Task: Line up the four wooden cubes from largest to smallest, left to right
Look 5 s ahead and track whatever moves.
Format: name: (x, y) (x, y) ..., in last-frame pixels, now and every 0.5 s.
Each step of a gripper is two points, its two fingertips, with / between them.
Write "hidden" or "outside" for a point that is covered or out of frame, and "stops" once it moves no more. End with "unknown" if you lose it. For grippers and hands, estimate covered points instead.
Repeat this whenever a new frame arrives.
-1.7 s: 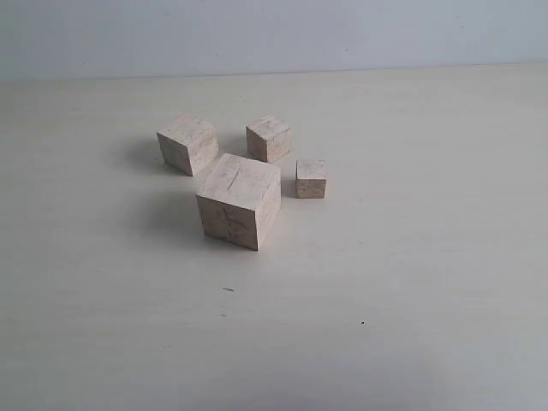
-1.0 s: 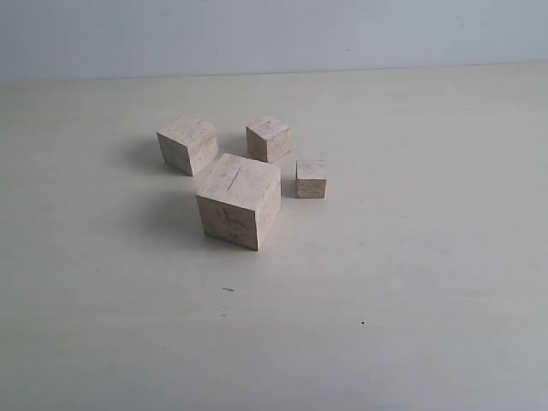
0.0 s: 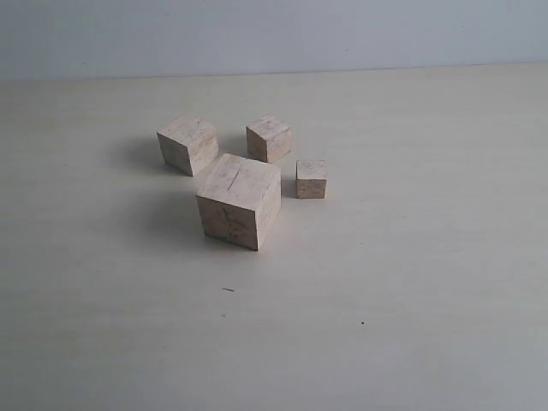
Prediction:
largest wooden cube: (239, 201) (239, 201) (239, 201) (239, 201) (239, 201) (239, 201) (221, 193) (203, 184) (185, 182) (174, 198) (177, 196)
robot's right gripper: outside (384, 113)/(384, 113) (341, 56)/(341, 55) (248, 121)/(292, 92) (215, 203)/(249, 151) (221, 211)/(256, 161) (226, 219)/(253, 179) (201, 156)/(218, 109) (187, 200)/(194, 154) (176, 217)/(188, 170) (178, 216)/(190, 170)

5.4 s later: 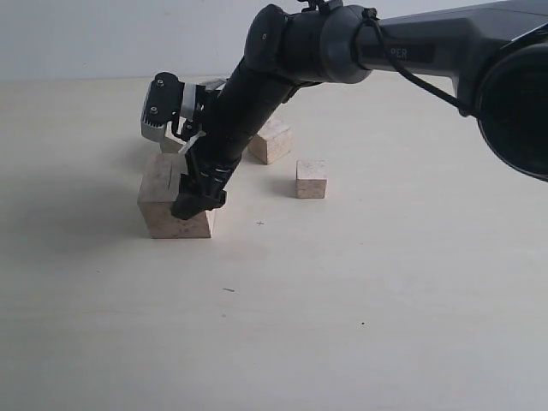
second-largest wooden cube: (188, 144) (188, 144) (188, 144) (188, 144) (188, 144) (188, 144) (188, 144) (190, 144) (212, 106) (251, 53) (258, 97)
robot's right gripper: (179, 216)/(189, 169) (180, 222)/(191, 164) (168, 186)/(179, 124) (170, 74)/(218, 42) (150, 115)/(193, 89) (159, 134)/(199, 105) (165, 141)/(204, 112) (173, 145)/(203, 125) (169, 92)/(198, 65) (227, 42)/(245, 7) (265, 179)/(267, 146)

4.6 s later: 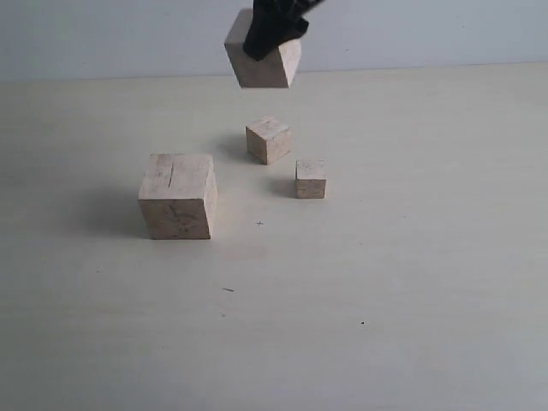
second-largest wooden cube: (263, 49) (257, 115) (250, 181) (238, 203) (233, 203) stops
robot's right gripper: (249, 58)/(265, 24) (262, 189)/(263, 155) (251, 207)/(254, 174) (235, 220)/(234, 185) (232, 220)/(231, 185) (230, 217)/(232, 182) (228, 184)/(233, 141) (246, 85)/(278, 57) (243, 119)/(281, 96) (246, 131)/(282, 107) (252, 137)/(278, 120)

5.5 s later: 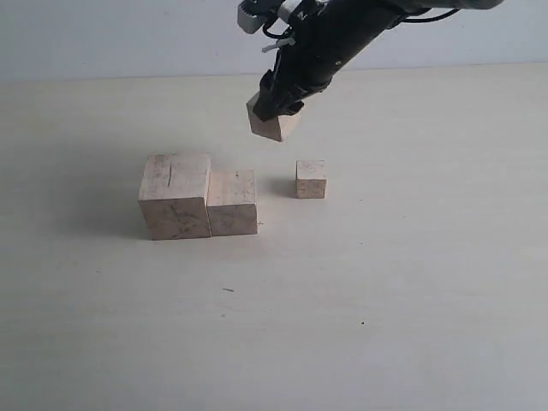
second-smallest wooden cube: (274, 116) (296, 161) (303, 193) (292, 201) (277, 204) stops
robot's right gripper: (257, 114)/(279, 91) (293, 183)/(294, 154) (307, 195)/(302, 168) (285, 210)/(279, 180) (276, 213)/(271, 184) (275, 211)/(271, 182) (268, 209)/(267, 176) (275, 165)/(276, 129) (312, 153)/(319, 117) (316, 167)/(326, 138) (312, 188)/(318, 159)

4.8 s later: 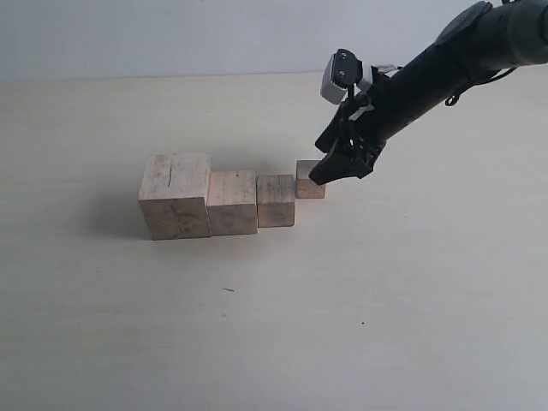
smallest wooden cube: (311, 179) (324, 172) (337, 162) (320, 191) (313, 204) (310, 202) stops
robot's right gripper: (313, 181)/(319, 151) (311, 195)/(316, 169) (341, 172)/(340, 149) (330, 205)/(324, 181) (320, 215)/(315, 191) (315, 213)/(311, 190) (314, 212)/(310, 189) (313, 212)/(310, 189) (304, 212)/(303, 176) (332, 178)/(341, 157) (340, 184)/(341, 184)

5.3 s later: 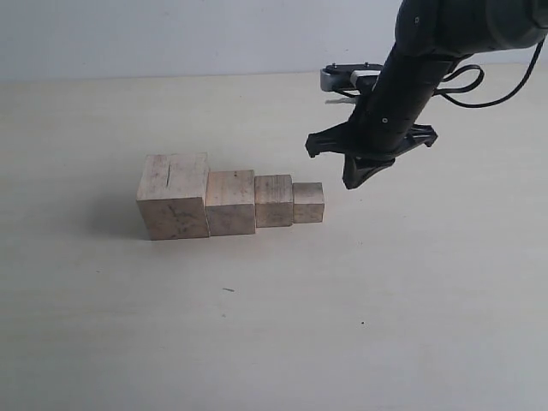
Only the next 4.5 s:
robot's right gripper: (348, 185)/(348, 185) (335, 204)/(336, 204) (327, 204)/(327, 204) (362, 99)/(362, 99) (423, 15)/(423, 15) outside outside outside outside outside

